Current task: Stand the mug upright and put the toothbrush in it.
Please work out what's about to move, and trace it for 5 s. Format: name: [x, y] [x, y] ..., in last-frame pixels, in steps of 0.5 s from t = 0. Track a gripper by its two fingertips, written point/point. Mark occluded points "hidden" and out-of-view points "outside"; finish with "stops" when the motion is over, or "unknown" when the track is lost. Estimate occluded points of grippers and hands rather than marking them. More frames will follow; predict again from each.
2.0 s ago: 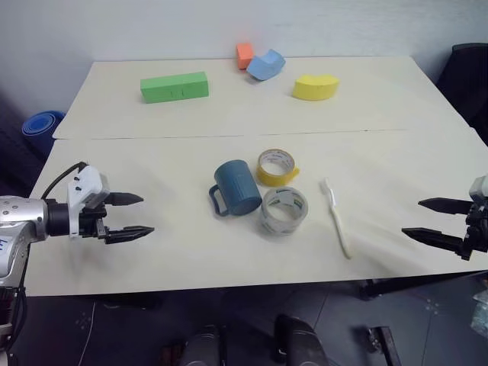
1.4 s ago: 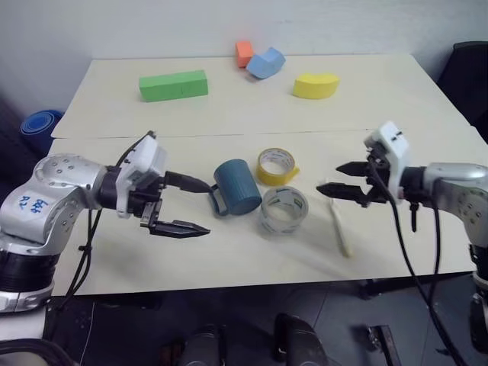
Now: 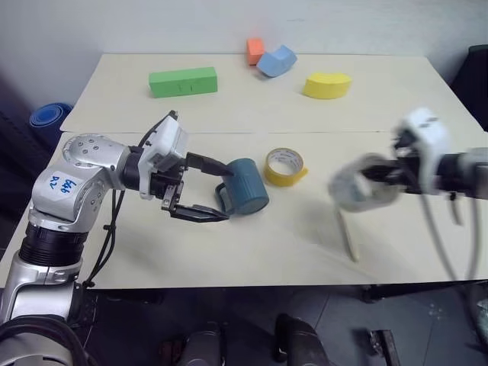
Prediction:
blue mug: [243, 187] [239, 187] [234, 187] [228, 188] [229, 187] [234, 187] [235, 187] [241, 186] [245, 185] [250, 185] [253, 185]
clear tape roll: [364, 184] [423, 195] [437, 201] [445, 204] [441, 206] [447, 210] [451, 211] [456, 215] [461, 219] stops
yellow tape roll: [284, 167] [280, 167] [275, 166] [268, 165] [297, 161] [395, 137] [423, 177] [431, 183] [438, 188] stops
white toothbrush: [345, 221] [341, 220] [336, 219] [329, 216] [329, 215] [335, 217] [336, 216] [341, 219] [345, 220] stops
left gripper: [234, 172]/[230, 217] [228, 165]/[226, 208] [216, 156]/[218, 198] [207, 151]/[211, 192] [208, 151]/[212, 193] [220, 153]/[222, 195] [232, 160]/[232, 199] [220, 176]/[219, 197] [217, 188]/[215, 192] [231, 190]/[229, 196] [237, 187]/[235, 192]
right gripper: [363, 169]/[360, 174] [370, 171]/[367, 182] [318, 162]/[315, 181] [272, 165]/[271, 190] [290, 168]/[287, 178] [382, 143]/[376, 150] [400, 168]/[392, 175] [382, 174]/[378, 195] [365, 180]/[364, 213] [357, 184]/[353, 218] [356, 182]/[350, 215]

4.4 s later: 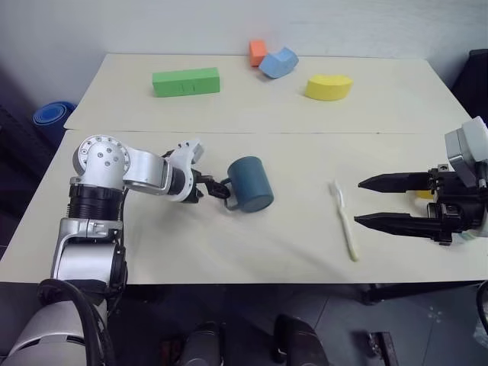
blue mug: [249, 185] [252, 185] [253, 185] [262, 161] [270, 137] [277, 165] [276, 179] [273, 181] [270, 181] [264, 181] [260, 181]
clear tape roll: [461, 219] [461, 220] [465, 223] [464, 223] [462, 222] hidden [464, 223] [459, 222] [455, 219] [451, 214] [446, 211]
yellow tape roll: [438, 188] [438, 188] [442, 191] [441, 191] [439, 190] [445, 192] [445, 191] [442, 189] [439, 186] [433, 182] [428, 179]
white toothbrush: [345, 220] [345, 221] [347, 223] [347, 223] [346, 223] [348, 223] [348, 223] [345, 221] [342, 221] [339, 172] [294, 124]
left gripper: [230, 191]/[227, 197] [237, 187]/[235, 192] [237, 187]/[235, 193] [241, 157]/[241, 163] [245, 128]/[246, 133] [252, 149]/[255, 154] [223, 158]/[245, 174] [213, 158]/[221, 194] [224, 169]/[218, 212] [216, 161]/[215, 202] [203, 148]/[206, 187]
right gripper: [358, 185]/[354, 218] [355, 183]/[350, 217] [358, 178]/[351, 210] [364, 176]/[353, 205] [371, 174]/[355, 199] [366, 186]/[349, 208] [364, 191]/[346, 212] [355, 203]/[333, 216] [340, 210]/[330, 214] [336, 164]/[329, 166] [294, 118]/[285, 120]

